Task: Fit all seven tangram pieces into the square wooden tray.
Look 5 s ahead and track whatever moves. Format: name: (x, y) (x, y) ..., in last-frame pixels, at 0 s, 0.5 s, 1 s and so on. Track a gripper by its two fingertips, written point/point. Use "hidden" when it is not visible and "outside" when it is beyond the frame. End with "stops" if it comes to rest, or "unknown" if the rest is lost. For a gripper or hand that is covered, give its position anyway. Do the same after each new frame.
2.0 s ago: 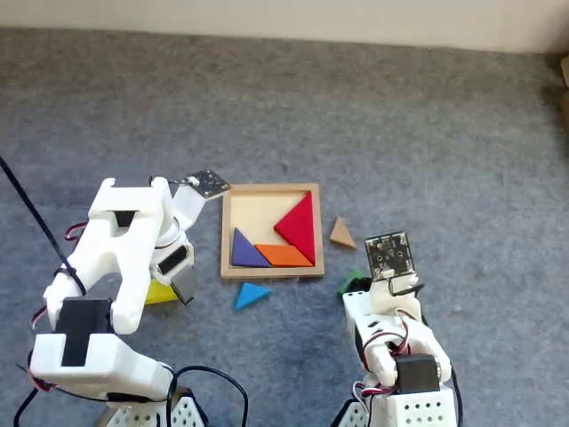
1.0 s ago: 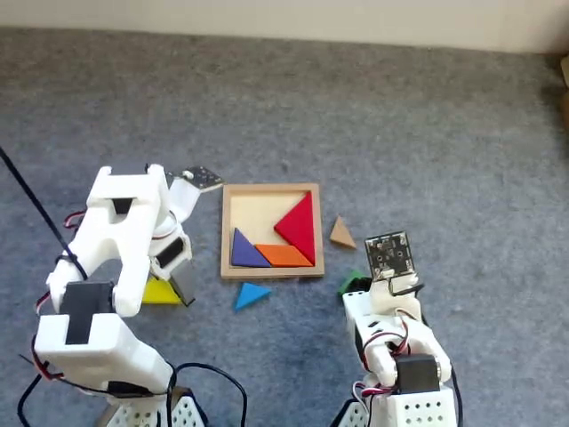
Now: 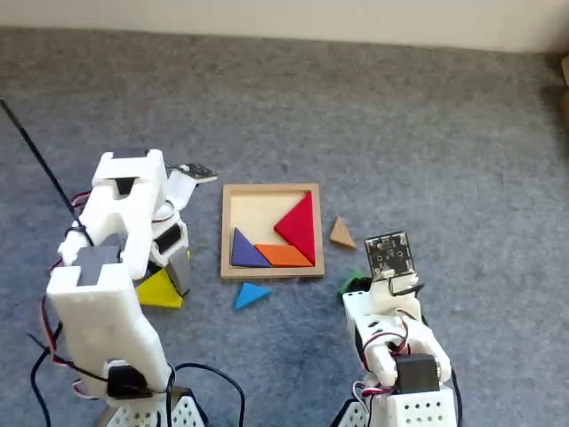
large yellow triangle: (164, 286) (164, 286) (164, 286) (163, 285) (162, 281) (161, 279) stops
left gripper: (185, 294)/(154, 272) (184, 292)/(154, 271) (180, 286)/(149, 270) (185, 305)/(150, 277) (176, 310)/(149, 277) (177, 305)/(149, 275) (179, 301)/(146, 273) (179, 298)/(146, 271) (175, 298)/(149, 270) (175, 284)/(153, 265) (178, 293)/(148, 269)

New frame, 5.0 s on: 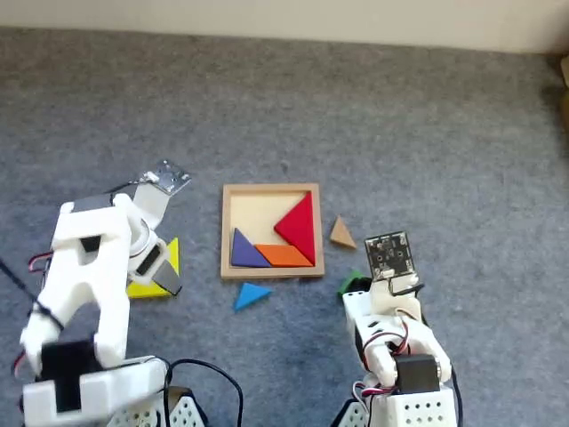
large yellow triangle: (160, 276) (159, 274) (165, 268) (168, 274) (173, 282) (178, 262) (214, 221) (254, 194) (260, 196) stops
left gripper: (178, 293)/(148, 269) (178, 294)/(151, 267) (172, 272)/(157, 257) (177, 275)/(163, 262) (185, 288)/(171, 270) (190, 271)/(177, 251) (226, 232)/(214, 210) (265, 206)/(254, 183) (273, 210)/(260, 184) (281, 214)/(266, 184) (269, 209)/(258, 183)

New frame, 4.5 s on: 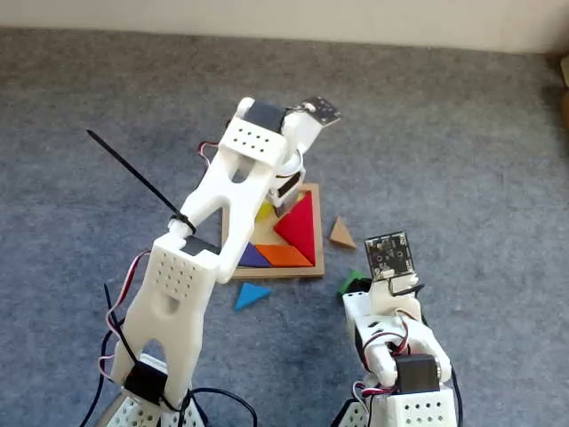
large yellow triangle: (265, 197) (264, 197) (263, 196) (260, 197) (258, 198) (257, 198) (257, 199) (260, 201) (262, 203) (265, 205) (270, 208)
left gripper: (281, 214)/(266, 184) (269, 209)/(258, 183) (257, 204)/(250, 181) (257, 201)/(247, 180) (257, 199)/(245, 178) (246, 184)/(233, 169) (234, 171)/(222, 160) (234, 189)/(223, 176) (240, 198)/(230, 183) (253, 204)/(244, 188) (272, 212)/(262, 198)

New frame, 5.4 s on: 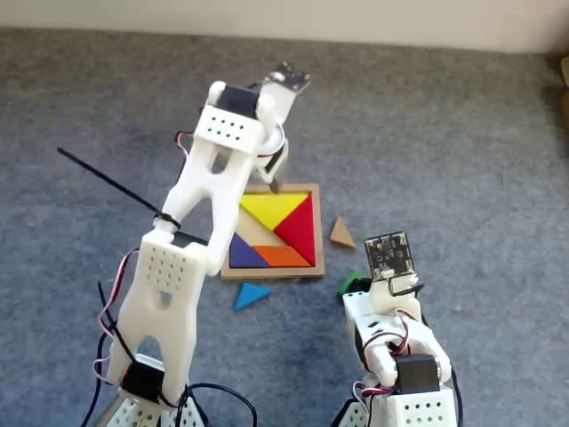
left gripper: (276, 192)/(267, 182) (256, 188)/(245, 180) (206, 205)/(194, 199) (229, 278)/(217, 270) (264, 313)/(245, 294) (266, 317)/(247, 294) (240, 286)/(224, 273) (243, 286)/(228, 273) (260, 301)/(244, 283) (241, 287)/(226, 275) (180, 282)/(166, 277)
right gripper: (356, 279)/(368, 278) (356, 279)/(368, 278) (360, 279)/(373, 278) (361, 279)/(373, 278) (362, 279)/(374, 278) (361, 279)/(374, 278) (361, 279)/(373, 278) (361, 279)/(373, 278) (364, 277)/(377, 277) (379, 267)/(393, 267) (383, 257)/(400, 257)

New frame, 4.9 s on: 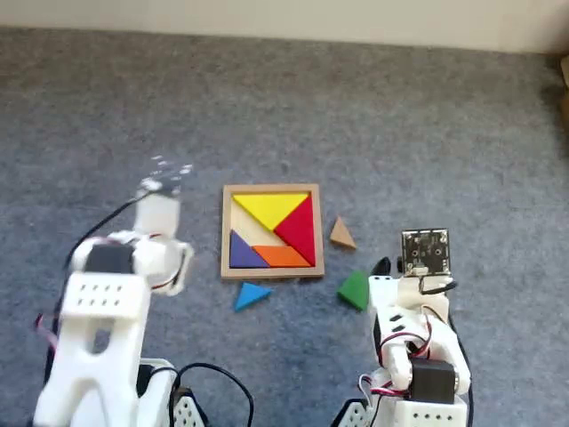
left gripper: (183, 280)/(169, 275) (170, 288)/(154, 285) (168, 290)/(152, 288) stops
right gripper: (386, 258)/(401, 259) (374, 252)/(395, 251) (353, 241)/(376, 239) (337, 234)/(361, 232) (331, 238)/(357, 233) (326, 241)/(352, 234) (330, 240)/(350, 234) (333, 238)/(352, 233) (331, 235)/(349, 228) (314, 238)/(327, 225) (282, 248)/(283, 230)

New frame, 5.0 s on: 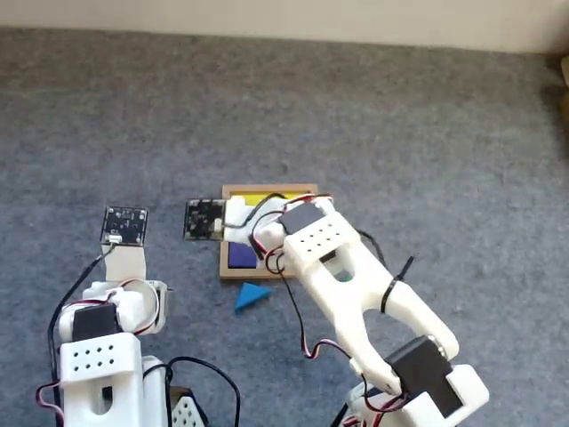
right gripper: (282, 248)/(283, 230) (276, 248)/(276, 230) (271, 238)/(279, 231) (266, 229)/(282, 232) (264, 224)/(279, 235) (260, 225)/(274, 238) (249, 228)/(264, 243) (255, 220)/(273, 237) (253, 226)/(276, 234) (247, 232)/(269, 236) (245, 231)/(267, 235)

